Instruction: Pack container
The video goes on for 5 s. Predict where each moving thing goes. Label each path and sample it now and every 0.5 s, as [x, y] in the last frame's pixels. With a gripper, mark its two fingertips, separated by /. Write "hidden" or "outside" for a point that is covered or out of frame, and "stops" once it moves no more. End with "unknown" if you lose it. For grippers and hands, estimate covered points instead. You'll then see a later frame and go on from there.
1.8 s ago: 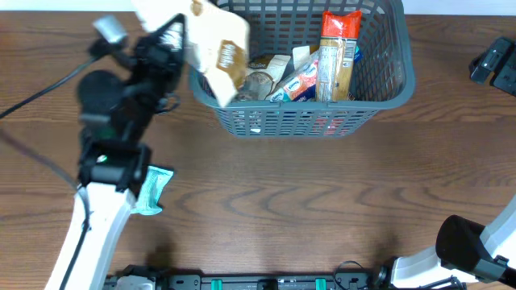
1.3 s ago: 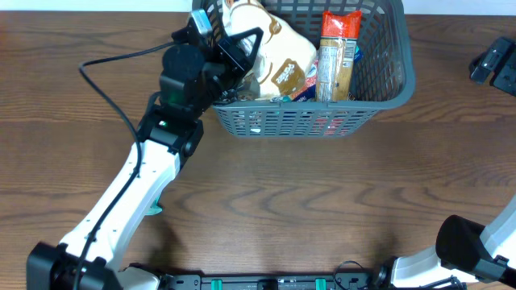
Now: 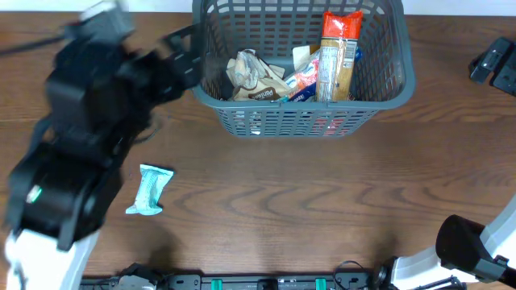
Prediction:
robot's left gripper: [146, 51]/[195, 34] [59, 180]/[73, 124] [78, 192]/[96, 143] [93, 169]/[142, 156] [130, 181]/[175, 175] [131, 199]/[176, 187] [133, 196]/[177, 183] [141, 223]/[167, 186] [158, 204]/[166, 164] [147, 193]/[164, 156] [126, 201]/[160, 176]

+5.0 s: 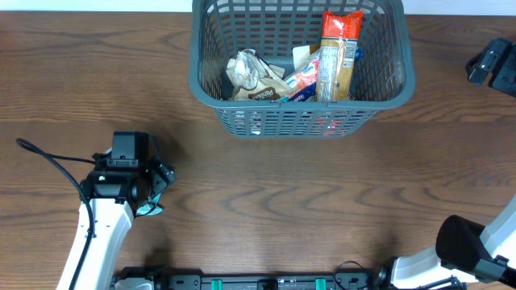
small teal packet: [150, 189] [150, 189] [150, 189] [150, 190] [152, 190] [157, 179] [141, 139] [142, 98] [208, 56] [263, 22] [266, 23]
robot's left gripper: [126, 201]/[160, 176] [113, 204]/[149, 181] [122, 199]/[162, 187] [133, 198]/[172, 189] [138, 198]/[176, 189] [156, 193]/[158, 192] [149, 158]/[151, 158] [119, 105]/[121, 104] [201, 42]/[203, 42] [266, 23]/[268, 24] [261, 19]/[263, 19]

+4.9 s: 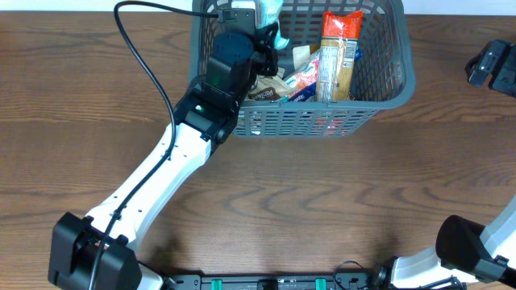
small teal packet: [267, 23] [264, 27] [268, 41] [287, 58] [292, 62] stops
robot's left gripper: [264, 23]/[266, 23] [258, 32]/[259, 32] [252, 46]/[260, 47] [243, 38]/[270, 42] outside/[250, 5] [133, 45]/[193, 52] [78, 108]/[149, 112] [75, 132]/[144, 137] stops
robot's right gripper: [476, 68]/outside [476, 68]/outside [475, 68]/outside [474, 67]/outside [474, 67]/outside [461, 66]/[514, 81] [462, 118]/outside [423, 180]/[484, 189] [405, 197]/[460, 206] [391, 205]/[442, 209] [395, 203]/[446, 212]

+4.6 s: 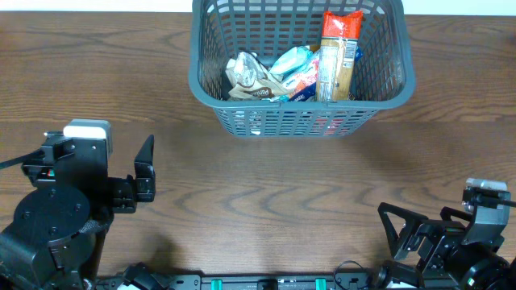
robot's right gripper: [390, 204]/[439, 209] [397, 204]/[449, 212] [409, 186]/[472, 182] [393, 160]/[457, 139] [363, 152]/[416, 135] [367, 153]/[416, 145] [370, 153]/[417, 148] [367, 156]/[413, 153] [364, 162]/[409, 160] stops

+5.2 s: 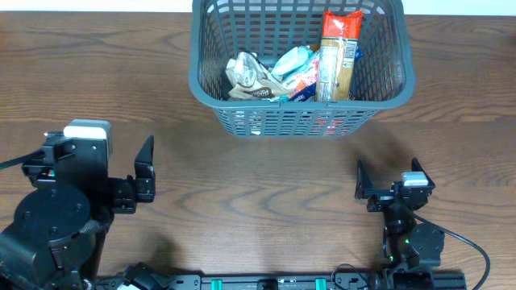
robot's left gripper: [75, 134]/[144, 139] [68, 140]/[136, 143] [81, 128]/[145, 133] [102, 138]/[157, 143] [112, 147]/[164, 150] [118, 152]/[167, 155] [122, 158]/[168, 160] [125, 163]/[169, 164] stops

